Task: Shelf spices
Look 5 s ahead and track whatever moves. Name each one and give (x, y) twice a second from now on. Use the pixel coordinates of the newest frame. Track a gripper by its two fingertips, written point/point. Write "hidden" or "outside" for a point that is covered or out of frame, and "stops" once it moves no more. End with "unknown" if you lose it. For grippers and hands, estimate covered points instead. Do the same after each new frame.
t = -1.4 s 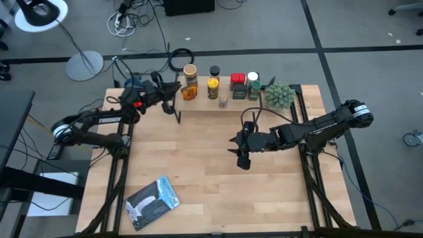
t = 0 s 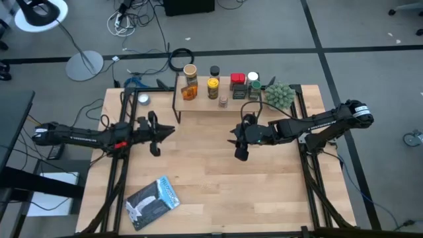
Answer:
robot's left gripper: (175, 127)/(175, 130) (163, 132)/(163, 134) (161, 131)/(161, 134) (162, 131)/(162, 133) (162, 131)/(162, 134) (166, 136)/(166, 139) stops
robot's right gripper: (228, 140)/(230, 132) (231, 140)/(233, 132) (252, 134)/(254, 127) (260, 140)/(261, 133) (266, 141)/(266, 133) (265, 143)/(264, 135) (264, 142)/(264, 134) (264, 141)/(264, 134) (264, 141)/(264, 134) (264, 142)/(264, 134) (261, 145)/(262, 137)

